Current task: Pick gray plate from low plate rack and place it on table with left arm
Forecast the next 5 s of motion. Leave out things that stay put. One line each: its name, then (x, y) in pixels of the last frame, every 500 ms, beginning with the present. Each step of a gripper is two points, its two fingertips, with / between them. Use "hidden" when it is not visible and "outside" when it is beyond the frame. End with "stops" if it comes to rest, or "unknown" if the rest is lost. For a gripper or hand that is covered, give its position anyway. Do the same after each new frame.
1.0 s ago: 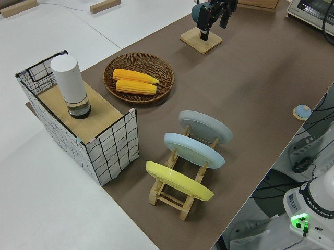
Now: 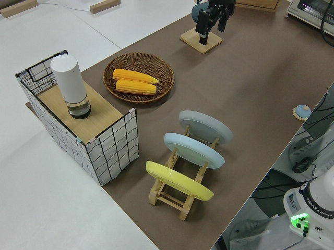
gray plate: (206, 128) (206, 128) (206, 128) (206, 128) (206, 127) (206, 127) (206, 127) (206, 123) (208, 116) (215, 101) (223, 87)
robot's left gripper: (219, 32)/(203, 44) (212, 45)/(197, 58) (209, 69)/(193, 84) (213, 92)/(197, 108) (208, 111)/(195, 129) (206, 122)/(197, 133) (203, 126)/(201, 129) (203, 126)/(201, 129) (203, 115)/(201, 118) (213, 98)/(211, 100) (221, 80)/(219, 83)

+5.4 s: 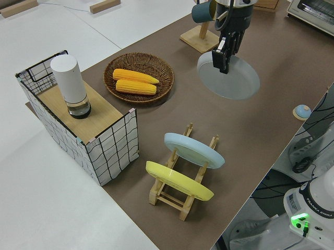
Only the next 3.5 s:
gray plate: (229, 76) (232, 70) (236, 65) (233, 76) (230, 86) (226, 91) (223, 97) (221, 99)
robot's left gripper: (225, 73)/(223, 75) (235, 60)/(233, 63) (231, 64)/(229, 67) (225, 79)/(223, 82) (227, 83)/(225, 87) (228, 81)/(222, 90) (226, 76)/(215, 90) (222, 52)/(210, 66)

